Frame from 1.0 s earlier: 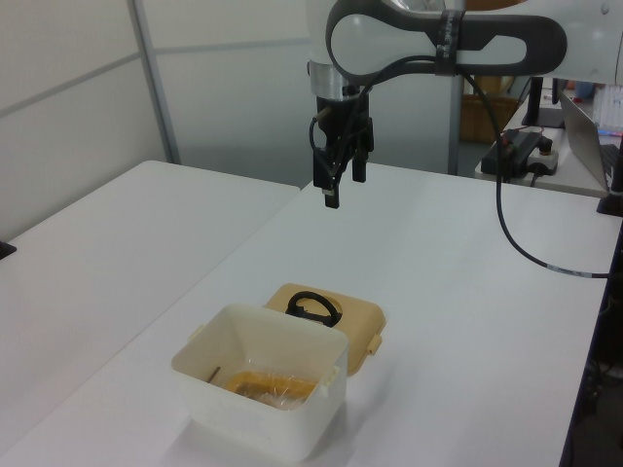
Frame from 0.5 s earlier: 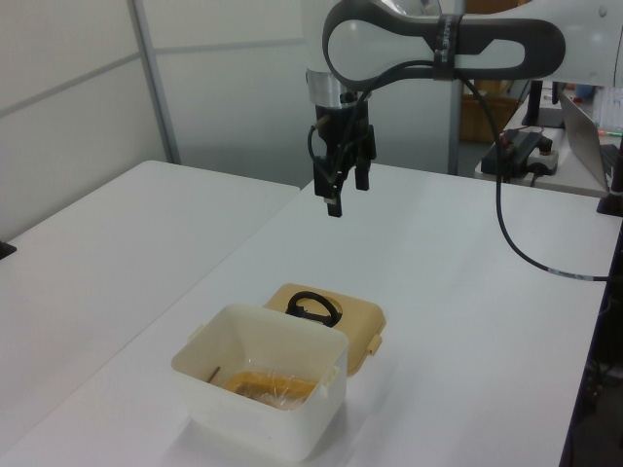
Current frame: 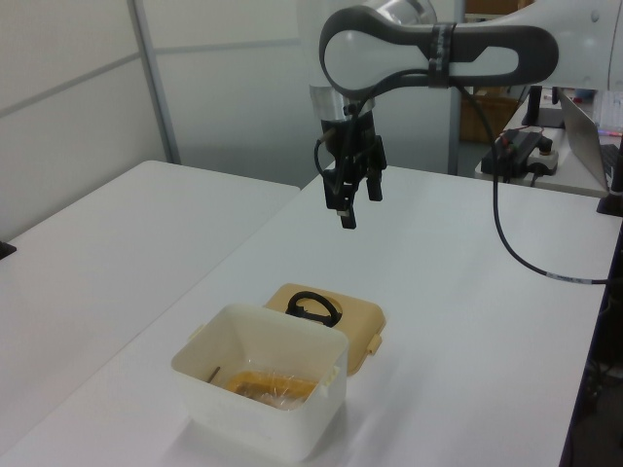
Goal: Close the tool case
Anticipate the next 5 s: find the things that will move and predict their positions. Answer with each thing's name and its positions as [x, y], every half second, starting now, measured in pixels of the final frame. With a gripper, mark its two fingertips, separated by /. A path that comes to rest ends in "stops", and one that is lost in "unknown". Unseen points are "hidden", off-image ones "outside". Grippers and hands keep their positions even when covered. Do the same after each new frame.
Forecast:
tan tool case lid with black handle: [315, 329] [315, 329] [315, 329] [315, 329] [315, 329] [315, 329] [314, 318] [316, 266] [326, 227] [302, 260] [278, 303]
gripper: [375, 201]/[351, 227] [350, 204]/[325, 230] [335, 230]/[313, 257] [327, 263]/[304, 288] [325, 285]/[307, 306] [319, 298]/[315, 305] [319, 295]/[317, 298] [325, 233]/[324, 236] [338, 187]/[336, 189] [308, 224]/[305, 227] [283, 269]/[280, 272]

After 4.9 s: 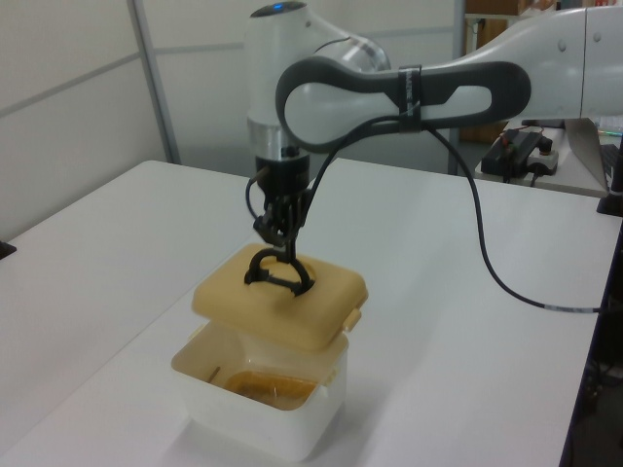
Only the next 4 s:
tan tool case lid with black handle: [280, 297] [270, 327] [263, 346] stops
gripper: [287, 258]/[284, 261] [276, 306]/[273, 310] [265, 302]/[262, 306] [265, 307]/[258, 314] [272, 293]/[251, 315] [309, 230]/[276, 259] [373, 158]/[342, 178] stops

